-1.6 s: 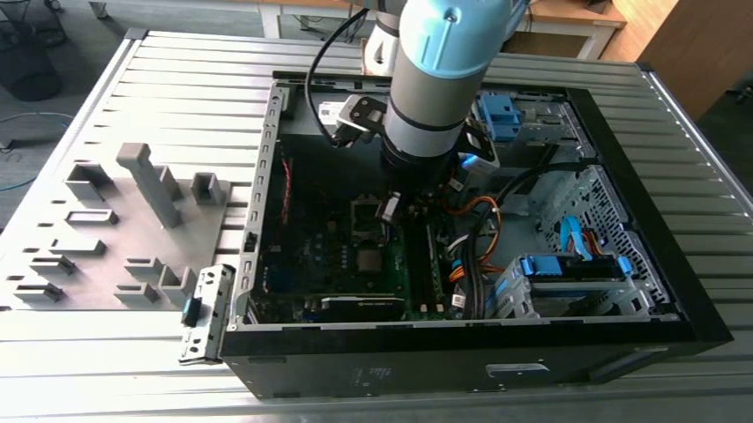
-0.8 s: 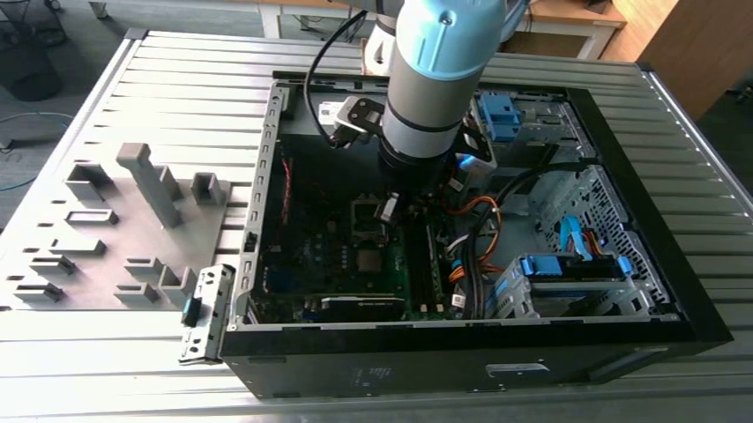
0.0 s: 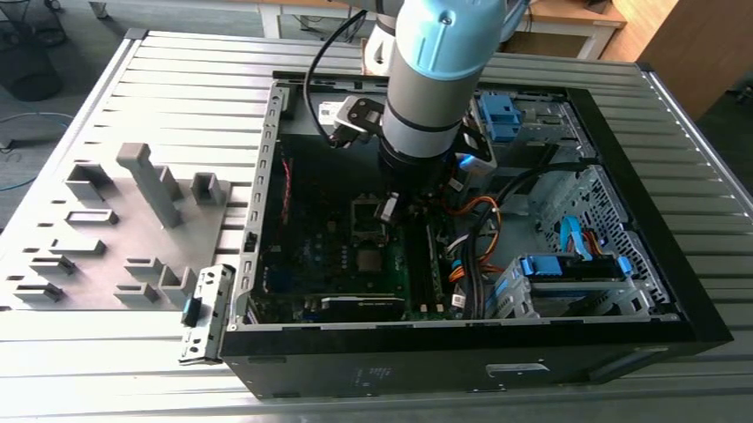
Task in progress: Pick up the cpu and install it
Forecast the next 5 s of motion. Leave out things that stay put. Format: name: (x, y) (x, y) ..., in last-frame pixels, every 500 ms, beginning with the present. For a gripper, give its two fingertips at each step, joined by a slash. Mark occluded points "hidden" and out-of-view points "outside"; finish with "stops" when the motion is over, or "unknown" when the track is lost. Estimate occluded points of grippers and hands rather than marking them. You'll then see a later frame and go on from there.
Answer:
metal CPU socket load plate: (367, 217) (367, 217) (366, 217) (366, 217) (366, 218) (366, 219) (366, 220) (366, 224) (367, 228) (368, 234) (368, 240)
thin metal socket lever: (387, 227) (387, 226) (386, 226) (386, 226) (386, 226) (386, 227) (387, 229) (387, 232) (387, 236) (388, 240) (388, 243)

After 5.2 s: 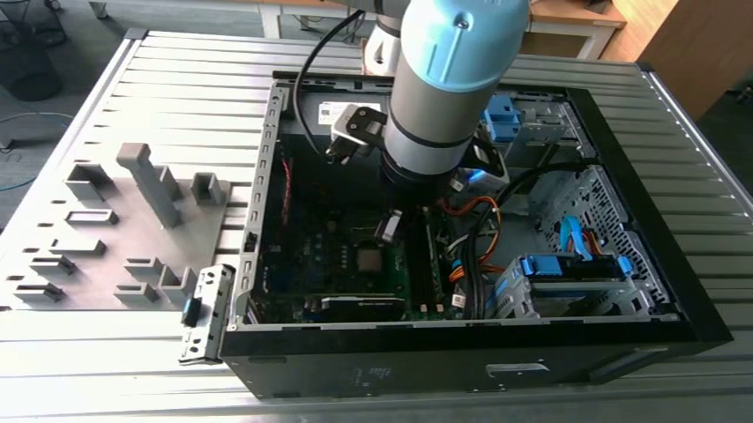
metal CPU socket load plate: (368, 242) (368, 254) (368, 259) stops

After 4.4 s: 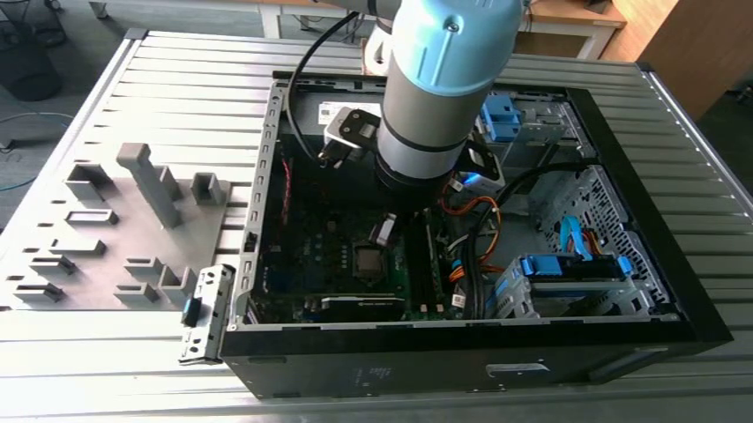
gripper: (396, 234)/(396, 235) (396, 234)/(396, 235) (393, 235)/(393, 236) (388, 238)/(388, 238) (383, 241)/(383, 241) stops

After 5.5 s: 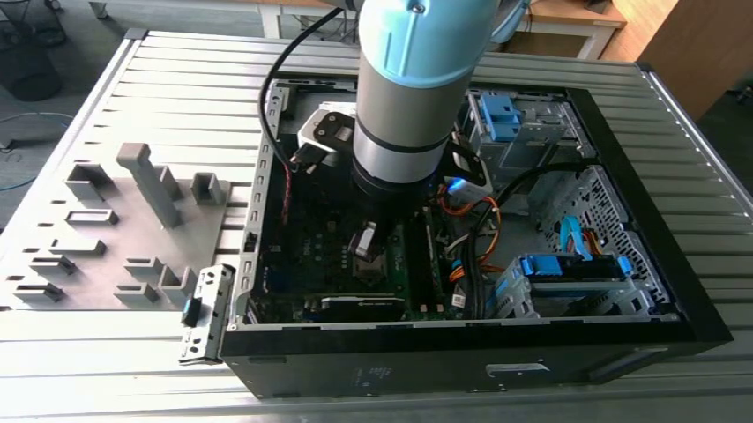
gripper: (382, 247)/(382, 247) (382, 244)/(382, 245) (383, 239)/(383, 239) (383, 237)/(383, 237) (383, 236)/(383, 236) (383, 233)/(383, 233) (383, 230)/(383, 230) stops

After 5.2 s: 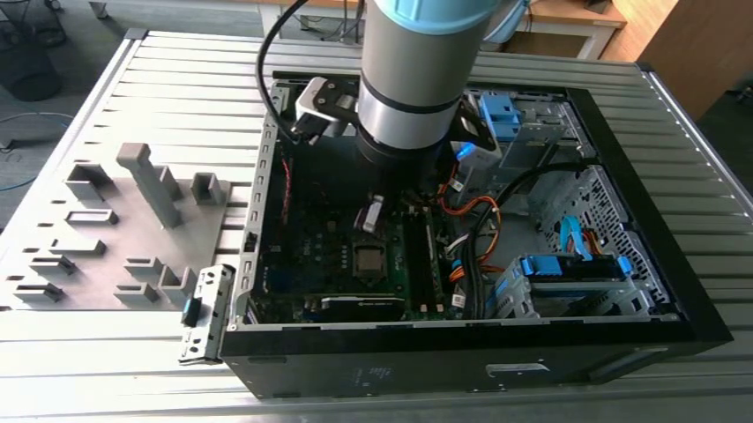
gripper: (384, 225)/(383, 225) (383, 219)/(383, 219) (385, 216)/(385, 216) (386, 211)/(386, 212) (389, 208)/(389, 208) (394, 206)/(394, 206) (399, 204)/(399, 205) (405, 202)/(405, 203) stops

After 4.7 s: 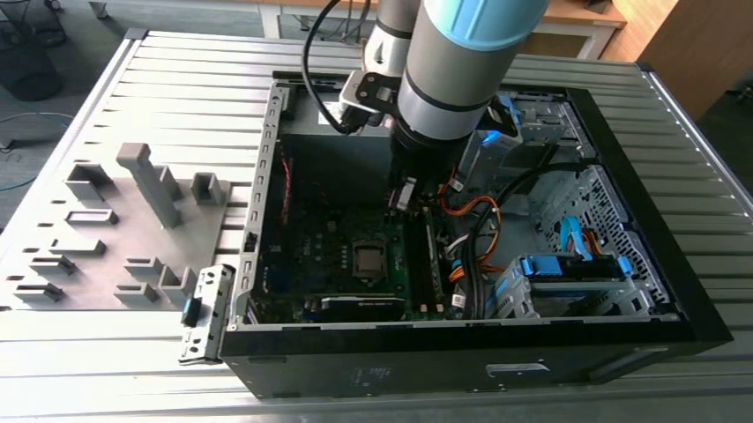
gripper: (407, 199)/(407, 199) (407, 200)/(406, 200) (406, 201)/(406, 201) (406, 202)/(405, 202) (405, 202)/(405, 202) (405, 203)/(405, 204) (405, 205)/(405, 206) (405, 207)/(405, 208) (405, 210)/(405, 210) (405, 213)/(405, 214) (405, 216)/(405, 217)

